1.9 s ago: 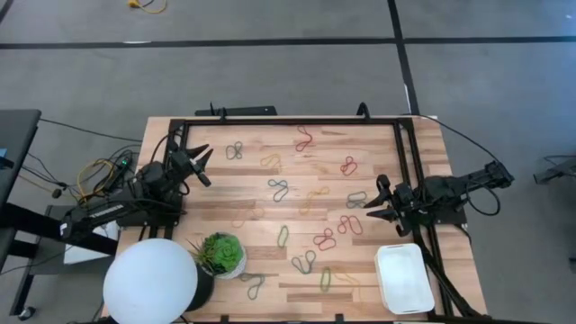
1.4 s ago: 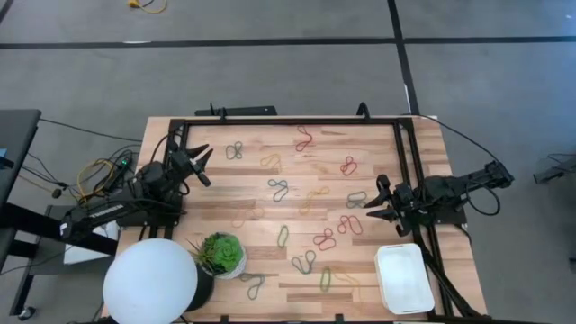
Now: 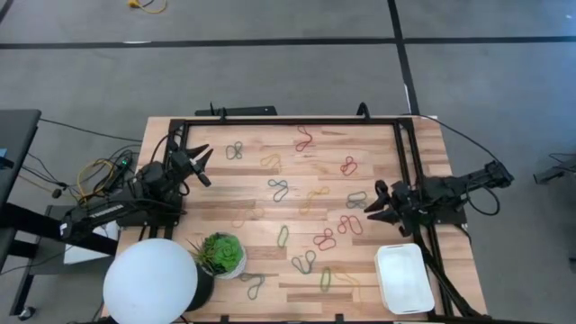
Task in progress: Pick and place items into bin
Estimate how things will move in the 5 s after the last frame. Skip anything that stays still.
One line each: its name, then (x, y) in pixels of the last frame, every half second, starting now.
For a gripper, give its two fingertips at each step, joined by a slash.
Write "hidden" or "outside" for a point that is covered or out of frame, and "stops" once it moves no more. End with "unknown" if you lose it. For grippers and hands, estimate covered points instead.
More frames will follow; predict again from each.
robot's left gripper: (210, 146)/(213, 150) (214, 149)/(216, 153) (210, 145)/(212, 150) (232, 144)/(234, 149) (248, 134)/(250, 139) (247, 132)/(250, 137) (247, 132)/(250, 137) (247, 132)/(250, 137) (247, 132)/(250, 137) (247, 131)/(249, 136) (252, 143)/(254, 148)
robot's right gripper: (367, 217)/(364, 212) (370, 223)/(367, 221) (368, 201)/(366, 194) (374, 182)/(375, 175) (371, 170)/(373, 163) (372, 169)/(373, 163) (368, 166)/(371, 160) (366, 167)/(369, 161) (361, 181)/(362, 175) (351, 184)/(353, 178) (355, 199)/(357, 193)

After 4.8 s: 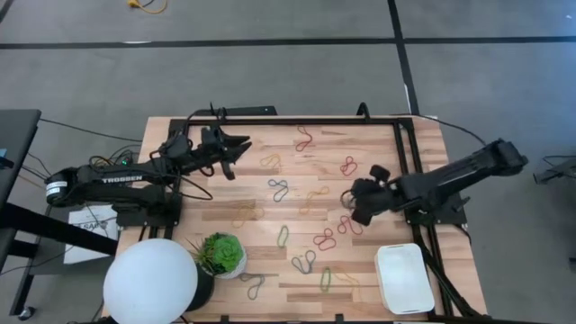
blue rubber band: (356, 200) hidden hidden hidden hidden hidden hidden (406, 263) (394, 259) stops
robot's right gripper: (354, 196)/(356, 190) (359, 203)/(360, 198) (358, 203)/(359, 198) (355, 202)/(356, 198) (352, 202)/(352, 202) (381, 219)/(381, 219) (407, 248)/(407, 248) (412, 254)/(412, 254) (401, 248)/(401, 248) (400, 254)/(403, 250) (366, 249)/(368, 243)

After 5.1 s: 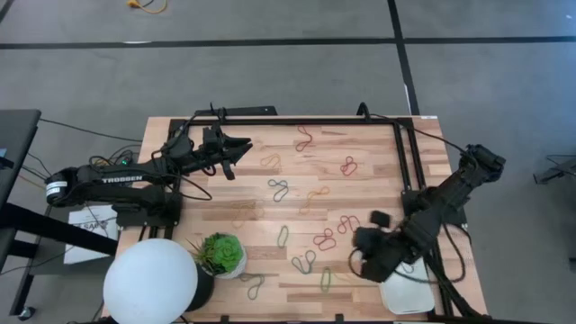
blue rubber band: (304, 263) (304, 263) hidden hidden hidden hidden hidden (381, 247) (383, 250) hidden hidden
robot's right gripper: (356, 250)/(357, 244) (319, 265)/(317, 259) (308, 283)/(305, 278) (309, 279)/(306, 273) (310, 272)/(308, 266) (309, 271)/(308, 270) (334, 244)/(334, 244) (382, 251)/(382, 251) (393, 263)/(393, 263) (394, 257)/(394, 256) (400, 262)/(400, 261)

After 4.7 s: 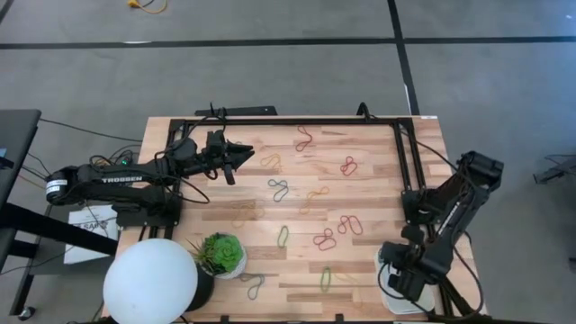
robot's left gripper: (253, 147)/(254, 151) (253, 147)/(254, 151) (253, 147)/(254, 151) (253, 149)/(255, 153) (249, 143)/(251, 146) (243, 124)/(247, 127) (245, 144)/(248, 146) (236, 143)/(240, 145) (237, 148)/(241, 150) (235, 152)/(238, 153) (247, 152)/(247, 152)
robot's right gripper: (397, 259)/(397, 257) (398, 272)/(398, 270) (325, 268)/(325, 267) (308, 218)/(308, 215) (305, 199)/(305, 196) (306, 187)/(306, 185) (306, 180)/(307, 177) (306, 178)/(307, 176) (306, 179)/(307, 176) (305, 178)/(306, 176) (293, 172)/(294, 169)

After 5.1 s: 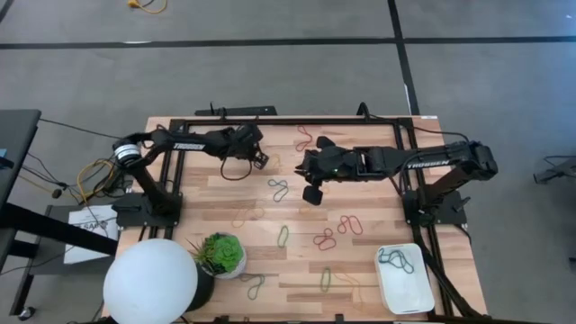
blue rubber band: hidden (269, 145) (287, 192) (288, 201) stops
robot's left gripper: (254, 150)/(254, 150) (283, 168)/(283, 168) (287, 195)/(287, 195) (287, 202)/(287, 202) (287, 202)/(287, 202) (287, 202)/(287, 202) (286, 202)/(286, 202) (288, 202)/(288, 202) stops
robot's right gripper: (296, 171)/(297, 168) (316, 180)/(316, 177) (315, 212)/(316, 206) (302, 204)/(303, 195) (297, 206)/(297, 198) (292, 203)/(291, 196) (299, 197)/(299, 191) (293, 205)/(293, 198) stops

